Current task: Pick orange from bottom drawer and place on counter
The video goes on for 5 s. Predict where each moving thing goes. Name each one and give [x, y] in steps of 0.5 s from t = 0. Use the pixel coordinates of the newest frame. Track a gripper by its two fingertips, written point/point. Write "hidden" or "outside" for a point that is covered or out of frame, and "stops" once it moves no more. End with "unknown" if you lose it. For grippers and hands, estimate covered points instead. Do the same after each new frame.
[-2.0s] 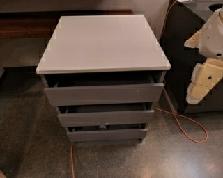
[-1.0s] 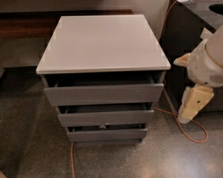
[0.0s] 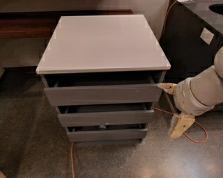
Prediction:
robot gripper: [158, 86]/[171, 138] [157, 87]/[171, 139] [145, 95]/[159, 143] [133, 103]/[145, 148] [123, 109]/[134, 152] [119, 114]/[128, 155] [115, 121]/[124, 159] [116, 122]/[124, 158] [118, 122]/[125, 156] [120, 123]/[126, 155] [121, 125]/[127, 155]

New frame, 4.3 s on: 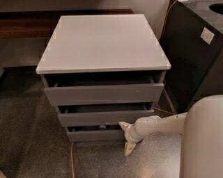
robot gripper: [119, 123]/[126, 155] [120, 124]/[127, 155] [121, 126]/[128, 155] [122, 126]/[128, 154] [123, 126]/[128, 153] [124, 125]/[128, 151] [125, 125]/[128, 148] [124, 126]/[125, 142] [123, 129]/[123, 135] [123, 131]/[123, 137] [124, 134]/[124, 140]

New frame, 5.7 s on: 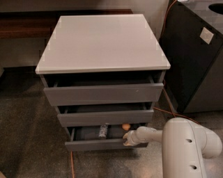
orange: [126, 127] [126, 127] [125, 127] [125, 128] [125, 128] [125, 131] stops
robot gripper: [123, 137]/[123, 144] [123, 138]/[123, 144] [123, 138]/[123, 144] [123, 138]/[123, 144] [123, 138]/[123, 144] [123, 141]/[124, 148] [123, 142]/[124, 149] [123, 139]/[126, 159] [124, 133]/[128, 162] [124, 133]/[127, 159] [123, 138]/[125, 154]

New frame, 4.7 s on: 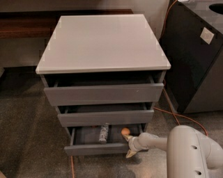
gray drawer: [107, 138] [107, 139] [107, 141] [107, 144] [107, 146] [108, 148] [108, 149] [108, 151] stops
orange: [126, 132] [126, 133] [126, 136] [127, 140] [127, 144] [127, 146] [128, 148] [128, 152] stops
plastic water bottle: [104, 132] [104, 132] [104, 136] [104, 140] [105, 143] [105, 145] [105, 148] [105, 151] stops
red soda can: [93, 121] [94, 122] [93, 125] [93, 129] [93, 132] [93, 134] [93, 136] [93, 139] stops
white bowl: hidden hidden hidden [126, 122] [126, 123] [126, 126] [126, 128] [127, 130] stops
robot gripper: [123, 135]/[126, 157] [124, 140]/[125, 153] [124, 145]/[125, 154] [125, 151]/[126, 160] [126, 155]/[126, 164] [126, 157]/[127, 167] [126, 160]/[127, 170] [126, 162]/[128, 175] [124, 155]/[132, 177] [124, 148]/[131, 177] [125, 140]/[131, 174]

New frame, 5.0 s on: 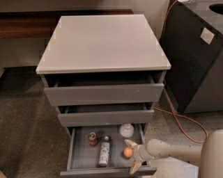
orange: [128, 152] [128, 152] [128, 152] [128, 152] [128, 152] [128, 152] [128, 152] [128, 148] [128, 147] [125, 144] [121, 143]
robot gripper: [125, 140]/[131, 174] [126, 134]/[132, 165] [127, 132]/[132, 161] [127, 133]/[131, 161] [127, 135]/[130, 162] [125, 137]/[129, 162] [125, 140]/[128, 160] [125, 143]/[127, 155] [125, 141]/[128, 153] [122, 137]/[125, 152] [118, 136]/[123, 151]

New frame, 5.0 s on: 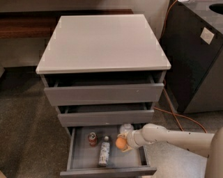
orange: [121, 143] [120, 140] [120, 134] [121, 127] [121, 122] [121, 112] [121, 93] [118, 76] [114, 64] [109, 51] [103, 46]
robot gripper: [118, 136]/[123, 151] [116, 132]/[122, 149] [116, 126]/[122, 144] [116, 119]/[123, 137] [116, 114]/[123, 132] [116, 105]/[124, 123] [114, 86]/[124, 103] [109, 69]/[121, 87] [104, 57]/[118, 74] [100, 44]/[113, 61] [95, 39]/[106, 55]

